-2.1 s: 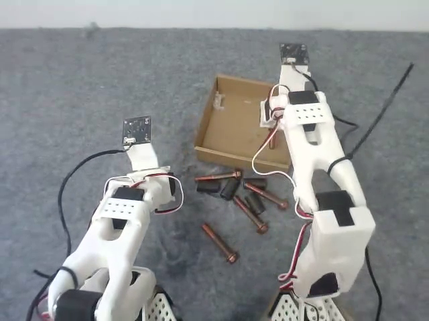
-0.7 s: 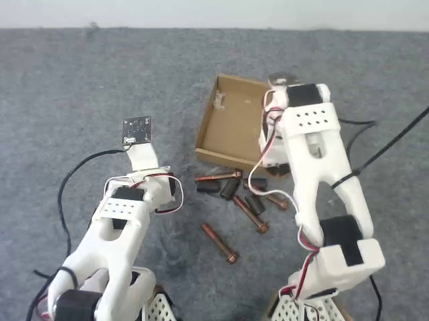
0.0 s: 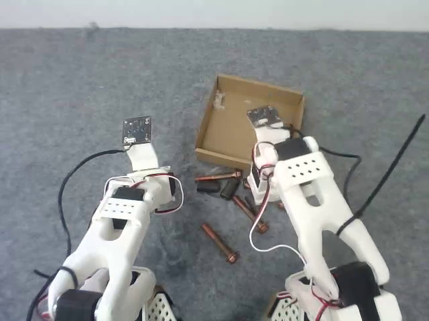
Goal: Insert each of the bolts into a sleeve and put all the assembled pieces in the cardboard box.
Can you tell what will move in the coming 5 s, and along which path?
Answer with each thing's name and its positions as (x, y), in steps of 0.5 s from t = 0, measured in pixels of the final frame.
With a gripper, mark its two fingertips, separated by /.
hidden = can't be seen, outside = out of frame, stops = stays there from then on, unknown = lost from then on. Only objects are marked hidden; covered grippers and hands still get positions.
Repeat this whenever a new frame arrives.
black sleeve: (255, 203) hidden hidden hidden hidden (294, 221) (302, 223) (307, 220) hidden hidden hidden
left gripper: (158, 189)/(166, 187) (158, 189)/(166, 187) (158, 189)/(166, 187) (158, 189)/(166, 187) (158, 189)/(166, 187) (158, 189)/(166, 187) (162, 191)/(170, 192) (171, 197)/(177, 202) (189, 214)/(191, 226) (206, 229)/(204, 246) (215, 231)/(212, 249)
right gripper: (256, 199)/(273, 193) (249, 206)/(266, 197) (249, 206)/(263, 198) (249, 206)/(261, 199) (265, 214)/(277, 208) (288, 220)/(300, 218) (296, 222)/(308, 220) (304, 218)/(316, 217) (320, 213)/(332, 213) (328, 210)/(340, 211) (328, 210)/(340, 211)

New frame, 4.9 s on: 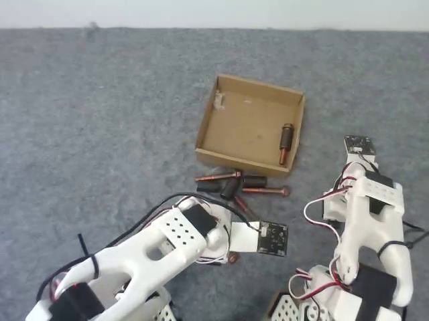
copper bolt: (221, 243) (221, 243) hidden hidden (217, 213) hidden hidden hidden hidden (165, 167) (151, 152)
left gripper: (214, 231)/(212, 249) (218, 233)/(213, 249) (221, 240)/(217, 247) (217, 235)/(216, 243) (216, 209)/(221, 216) (209, 215)/(212, 221) (213, 211)/(215, 218) (217, 207)/(219, 213) (203, 202)/(207, 208) (163, 160)/(171, 162) (146, 144)/(155, 142)
right gripper: (328, 210)/(340, 211) (328, 210)/(340, 211) (328, 210)/(340, 211) (328, 210)/(340, 211) (328, 209)/(340, 211) (328, 209)/(340, 211) (328, 209)/(340, 211) (328, 209)/(340, 211) (328, 209)/(340, 211) (327, 208)/(339, 210) (314, 201)/(326, 203)

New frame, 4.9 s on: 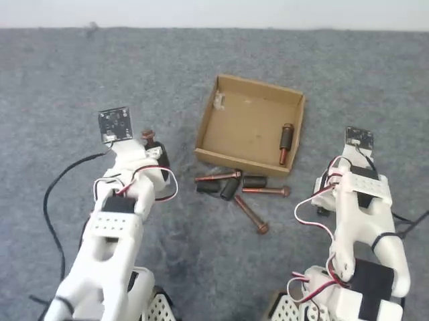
copper bolt: (151, 152) (151, 152) (150, 152) (149, 151) (148, 149) (148, 149) (148, 149) (148, 149) (147, 134) (171, 127) (186, 131)
black sleeve: (324, 207) (299, 183) (273, 159) (247, 135) (232, 148) (225, 161) (222, 171) (214, 178) (208, 183) stops
left gripper: (146, 144)/(155, 142) (145, 144)/(154, 142) (144, 144)/(153, 141) (143, 143)/(152, 140) (143, 141)/(152, 139) (143, 141)/(151, 138) (143, 141)/(151, 138) (143, 141)/(151, 138) (140, 126)/(149, 123) (166, 120)/(175, 119) (181, 123)/(190, 123)
right gripper: (319, 205)/(331, 208) (293, 182)/(305, 183) (267, 159)/(280, 159) (241, 136)/(254, 134) (226, 150)/(239, 147) (219, 163)/(232, 159) (215, 173)/(228, 168) (208, 181)/(220, 175) (202, 186)/(214, 180) stops

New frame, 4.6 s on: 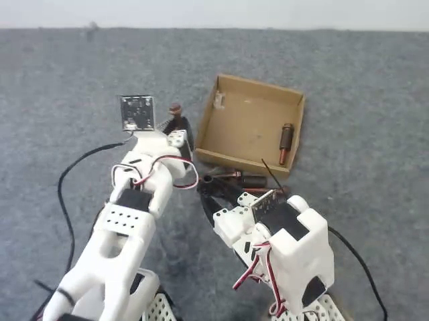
copper bolt: (178, 126) (188, 132) (198, 138) (203, 142) (204, 145) (205, 150) (205, 153) (202, 154) (198, 154) (198, 152) (199, 149)
black sleeve: (208, 184) (208, 184) (208, 184) (208, 184) (208, 184) hidden hidden hidden (213, 177) stops
left gripper: (173, 119)/(182, 118) (184, 125)/(192, 125) (194, 130)/(202, 131) (198, 134)/(207, 135) (199, 138)/(208, 139) (200, 142)/(209, 143) (200, 146)/(209, 146) (197, 146)/(205, 147) (193, 146)/(202, 147) (192, 144)/(201, 145) (193, 141)/(202, 141)

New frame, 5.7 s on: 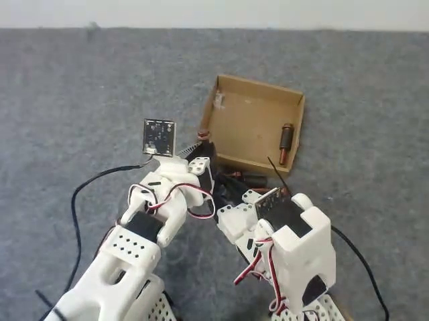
copper bolt: (206, 151) (209, 164) (213, 177) (215, 181) (218, 182) (221, 183) (225, 184) (229, 185) (245, 179) (254, 171) (262, 163)
black sleeve: (213, 177) (213, 177) (214, 177) (215, 178) (218, 179) (221, 180) (225, 181) (229, 183) (245, 175) (254, 166) (263, 158)
left gripper: (200, 143)/(209, 144) (204, 156)/(212, 157) (204, 166)/(218, 169) (180, 155)/(206, 158) (169, 158)/(191, 159) (161, 164)/(176, 164) (155, 170)/(166, 169) (153, 176)/(163, 175) (155, 179)/(164, 178) stops
right gripper: (207, 181)/(219, 175) (207, 181)/(219, 175) (209, 180)/(221, 174) (209, 180)/(221, 174) (212, 181)/(224, 176) (215, 182)/(227, 177) (219, 183)/(231, 178) (223, 184)/(235, 180) (239, 177)/(252, 174) (247, 168)/(261, 165) (256, 159)/(270, 157)

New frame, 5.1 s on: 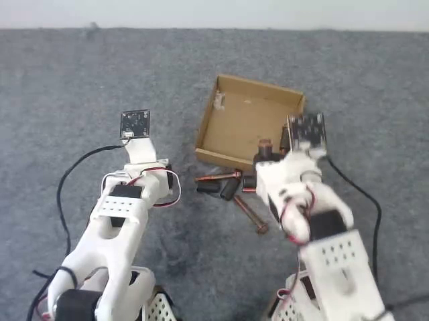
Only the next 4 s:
copper bolt: (264, 161) (271, 148) (275, 144) (276, 146) hidden hidden (269, 146) stops
black sleeve: (265, 156) hidden hidden hidden hidden hidden (270, 140) stops
right gripper: (257, 157)/(271, 155) (266, 142)/(279, 142) (269, 138)/(282, 138) (268, 143)/(282, 142) (265, 151)/(282, 147) (250, 177)/(267, 170) (227, 187)/(245, 181) (220, 189)/(238, 184) (218, 188)/(237, 186)

